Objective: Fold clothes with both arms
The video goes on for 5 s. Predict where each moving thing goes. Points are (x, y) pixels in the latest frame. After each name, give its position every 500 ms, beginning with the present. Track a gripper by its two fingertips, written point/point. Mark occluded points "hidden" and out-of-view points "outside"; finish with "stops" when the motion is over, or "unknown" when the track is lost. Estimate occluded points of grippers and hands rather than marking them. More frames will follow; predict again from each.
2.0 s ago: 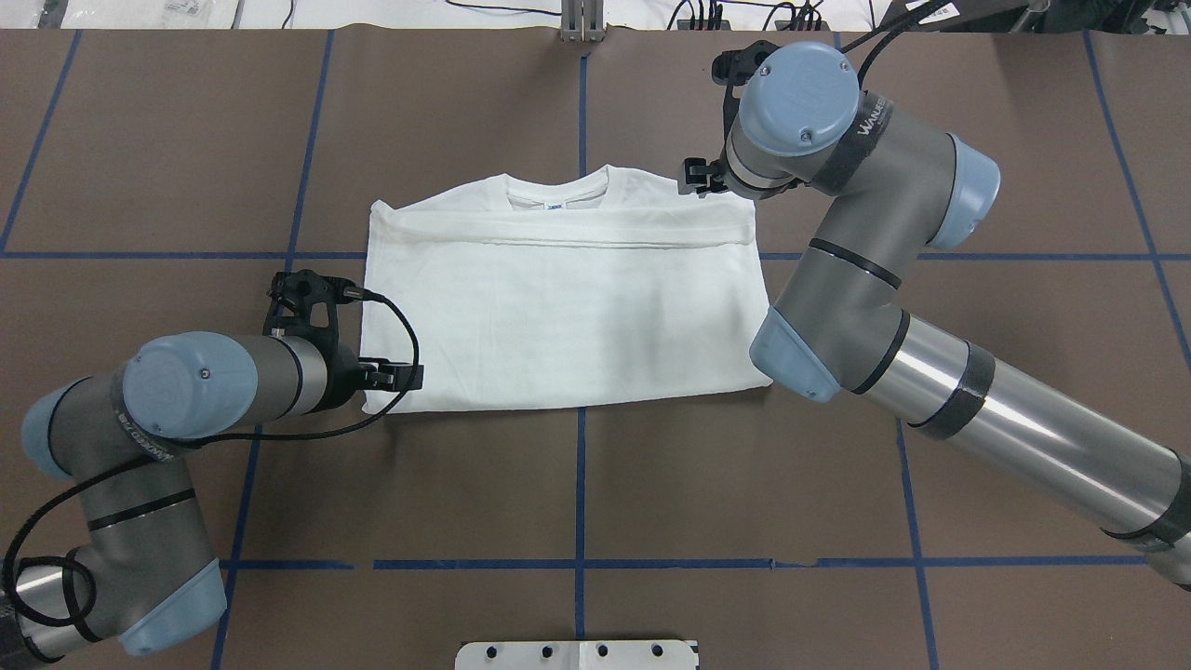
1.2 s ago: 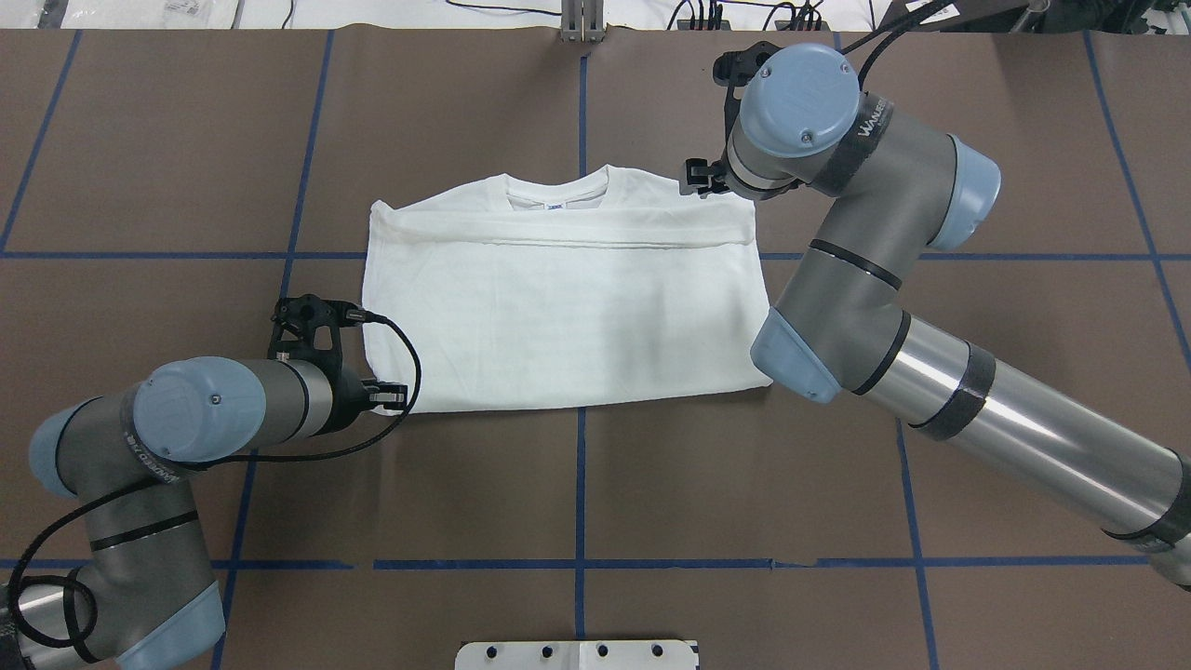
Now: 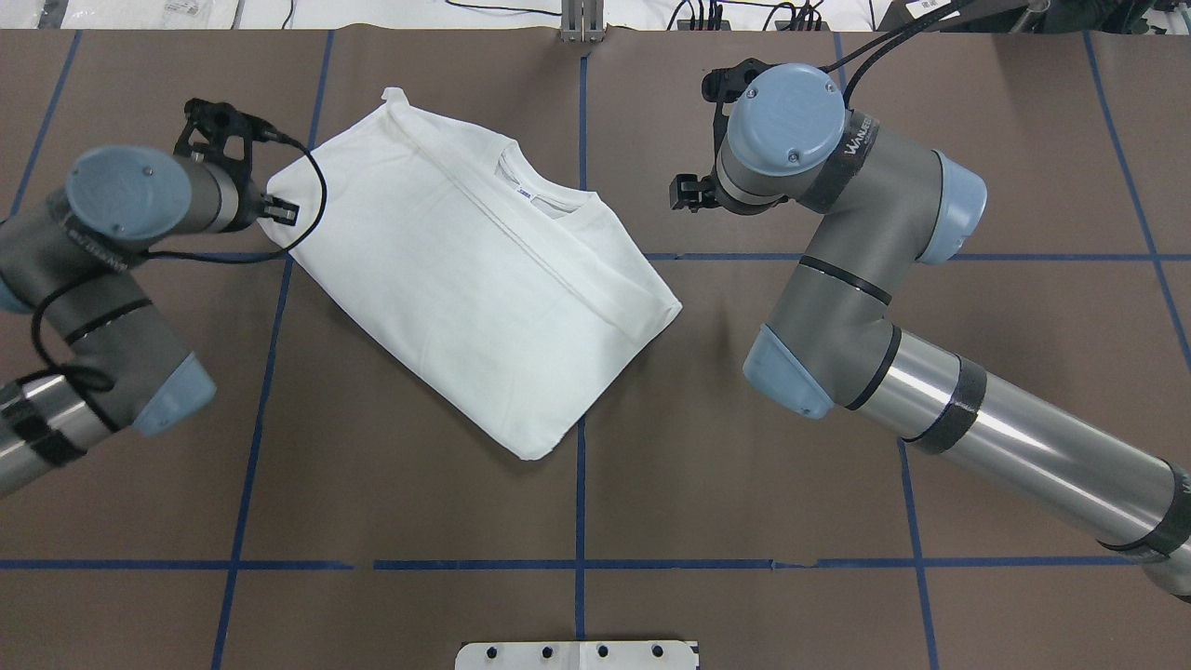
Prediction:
white t-shirt: (473, 270) (464, 245) (460, 234) (460, 234) (460, 234) (460, 234) (460, 234) (491, 254) (520, 272) (539, 282) (557, 292)
robot's left gripper: (275, 203)/(277, 204) (317, 98)/(318, 98) (322, 81)/(350, 90) (297, 76)/(357, 94) (299, 78)/(359, 95) (301, 81)/(361, 98) (299, 85)/(359, 102) (303, 88)/(363, 105) (306, 92)/(366, 108) stops
robot's right gripper: (695, 204)/(766, 198) (686, 209)/(757, 203) (660, 205)/(729, 203) (583, 195)/(646, 202) (567, 209)/(621, 215) (559, 208)/(603, 212) (578, 211)/(582, 211) (581, 215)/(585, 216) (657, 300)/(662, 300) (685, 315)/(697, 315) (627, 274)/(686, 276)

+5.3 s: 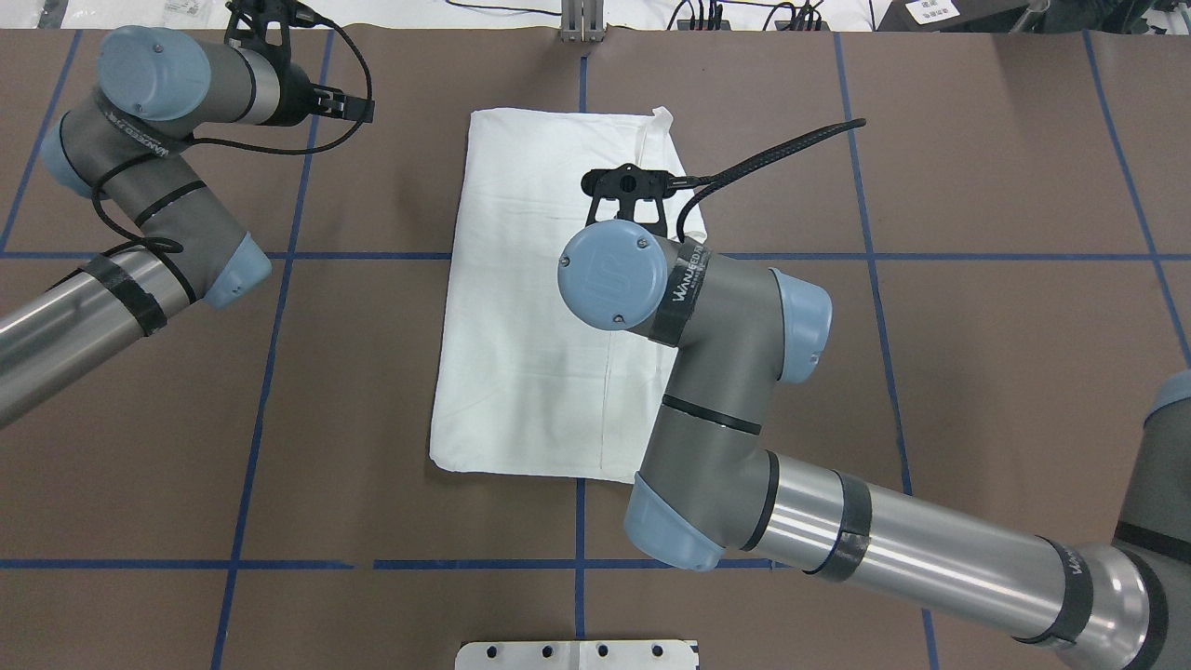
robot's left gripper: (313, 94)/(372, 110) (314, 93)/(372, 110) (311, 101)/(370, 117) (312, 107)/(371, 123) (312, 108)/(371, 125) (314, 111)/(372, 127) (317, 115)/(375, 130) stops
robot's right gripper: (596, 280)/(669, 282) (581, 361)/(652, 358) (592, 398)/(660, 393) (604, 413)/(671, 406) (616, 416)/(683, 409) (675, 422)/(744, 412) (737, 425)/(810, 412) (693, 402)/(767, 391) (637, 362)/(707, 353) (653, 348)/(720, 339) (683, 339)/(749, 328)

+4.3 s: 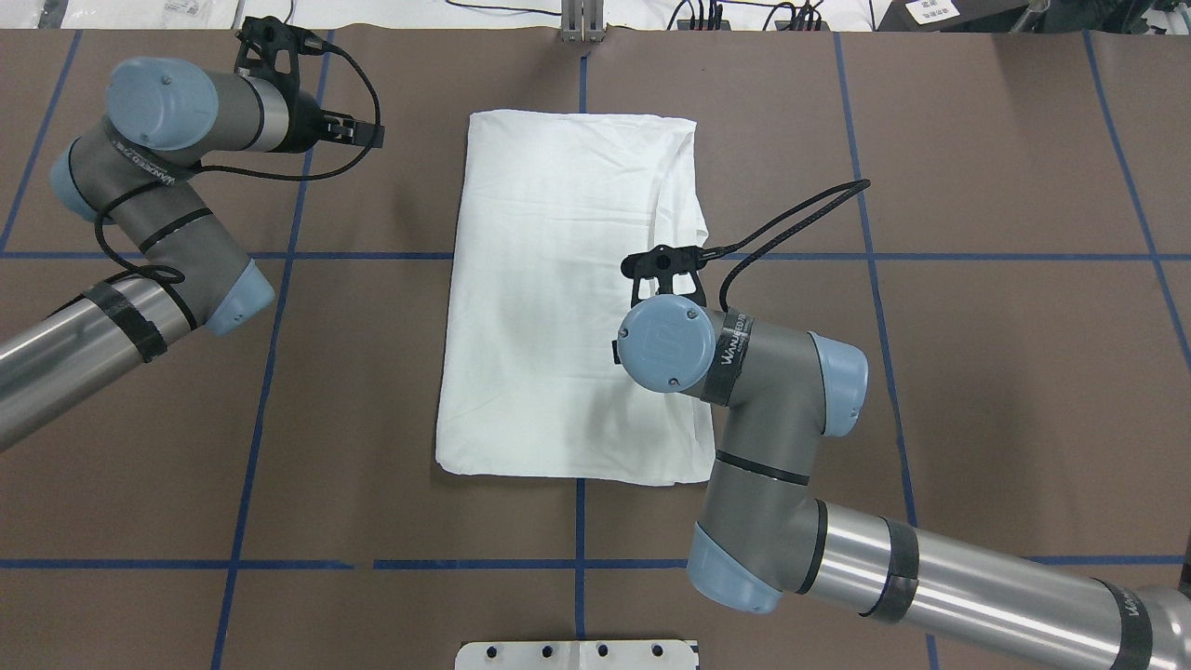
robot's left gripper: (324, 120)/(382, 134) (323, 120)/(381, 135) (324, 121)/(382, 135) (342, 129)/(400, 145) (371, 221)/(426, 230) (374, 366)/(438, 369) (414, 460)/(485, 456) (418, 450)/(488, 444) (417, 447)/(484, 441) (438, 445)/(486, 440) (453, 441)/(484, 439)
robot's right gripper: (644, 350)/(712, 342) (668, 344)/(734, 335) (726, 327)/(792, 313) (739, 317)/(811, 299) (725, 330)/(801, 322) (743, 377)/(812, 379) (738, 388)/(807, 391) stops

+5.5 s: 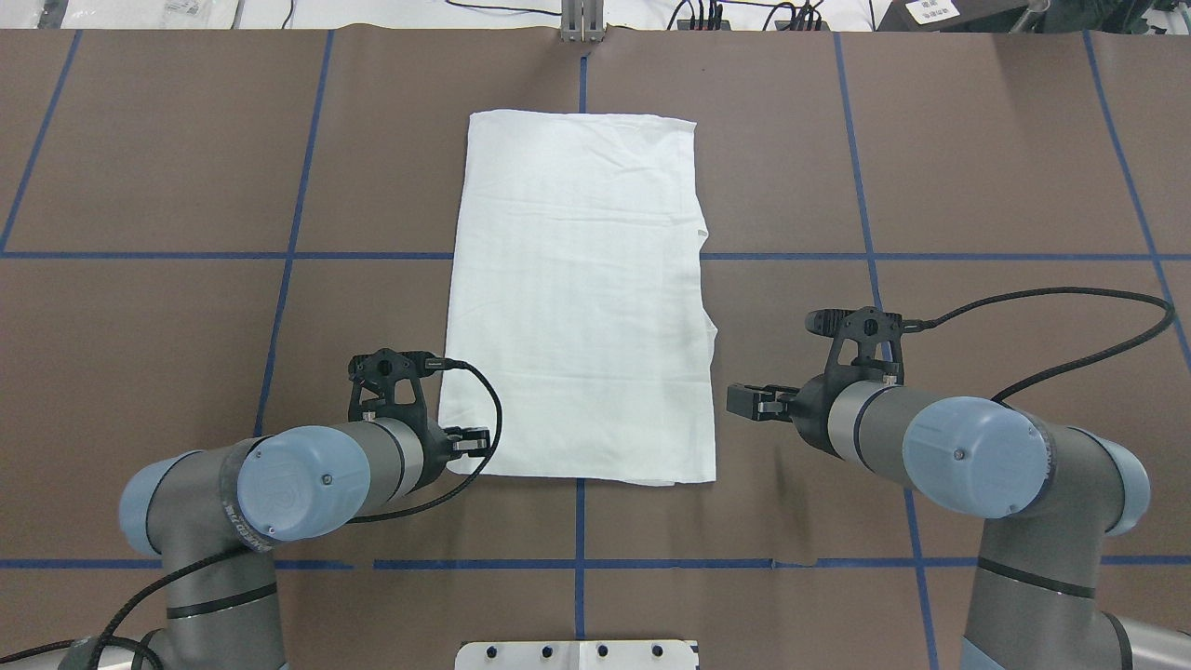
robot's right gripper: (735, 392)/(804, 394) (735, 393)/(804, 395) (735, 393)/(804, 395) (735, 394)/(804, 395) (722, 406)/(791, 413) (647, 433)/(712, 466) (639, 437)/(697, 479) (634, 435)/(687, 477) (636, 436)/(689, 477) (629, 433)/(675, 469) (623, 426)/(647, 445)

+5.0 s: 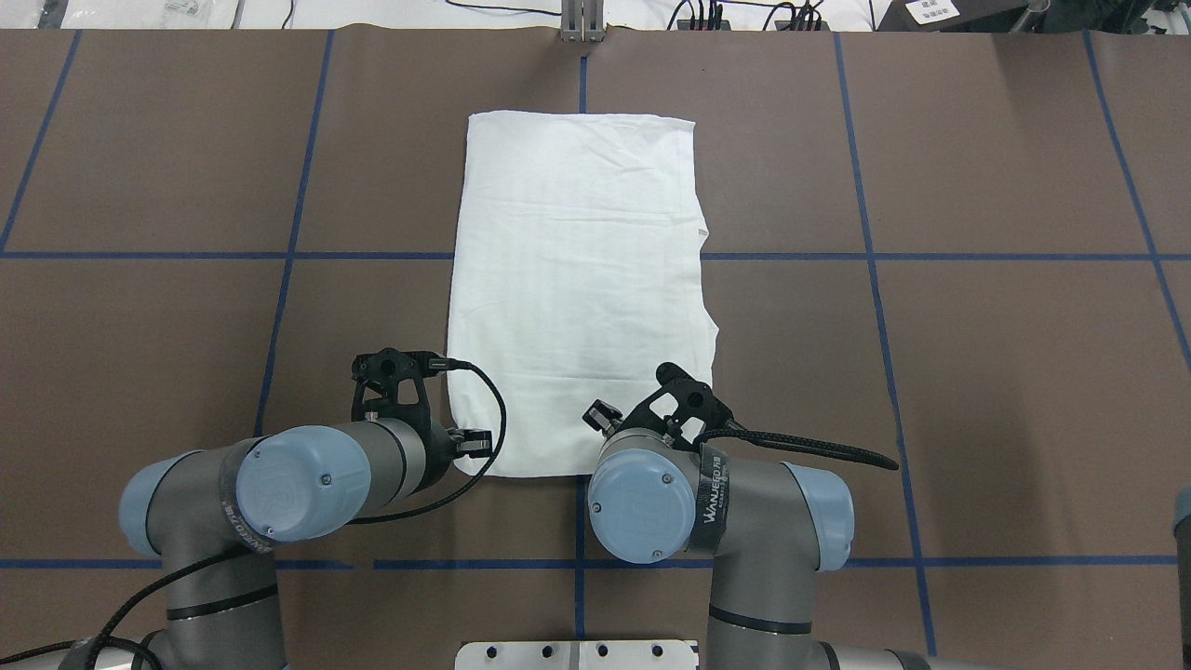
white t-shirt: (577, 300) (586, 340) (594, 380) (599, 390) (597, 362) (595, 350) (593, 339) (592, 336) (592, 334) (592, 332) (594, 324)
robot's left gripper: (467, 436)/(468, 436) (471, 438)/(471, 438) (475, 466)/(477, 466) (462, 475)/(463, 475) (455, 371)/(456, 371) (455, 286)/(457, 286) (473, 248)/(474, 248) (488, 239)/(489, 239) (486, 238)/(491, 238) (412, 204)/(462, 212) (368, 192)/(433, 208)
robot's right gripper: (625, 426)/(645, 443) (637, 426)/(643, 430) (658, 459)/(666, 465) (668, 476)/(677, 482) (670, 420)/(679, 425) (649, 339)/(657, 344) (652, 283)/(659, 286) (640, 278)/(646, 282) (631, 276)/(642, 281) (573, 266)/(631, 289) (551, 316)/(620, 330)

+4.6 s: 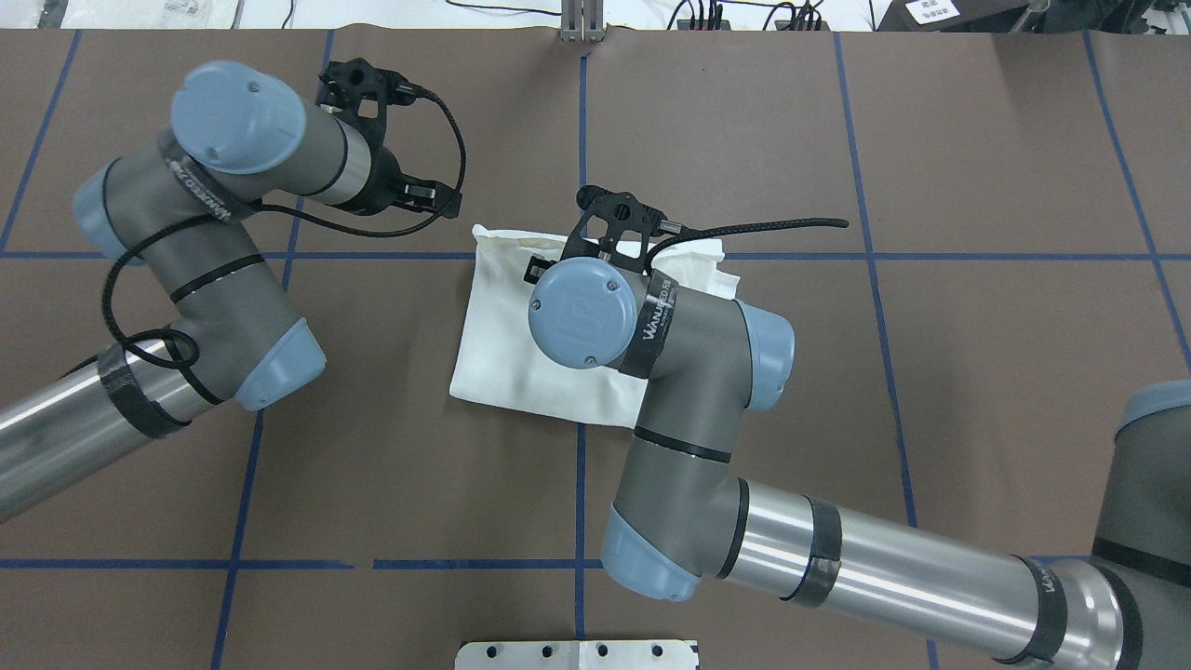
robot's left gripper: (393, 198)/(451, 210) (367, 192)/(433, 208) (367, 193)/(432, 208) (368, 193)/(433, 207) (410, 236)/(476, 239) (472, 271)/(536, 268) (482, 248)/(543, 237) (422, 172)/(481, 157) (422, 156)/(483, 143) (365, 168)/(436, 172) (153, 146)/(227, 177)
robot's right gripper: (562, 275)/(627, 299) (554, 315)/(623, 327) (594, 252)/(658, 257) (665, 176)/(727, 178) (670, 152)/(734, 151) (680, 163)/(747, 162) (686, 167)/(754, 164) (688, 168)/(755, 166) (689, 170)/(756, 168) (766, 180)/(839, 175) (948, 189)/(1030, 167)

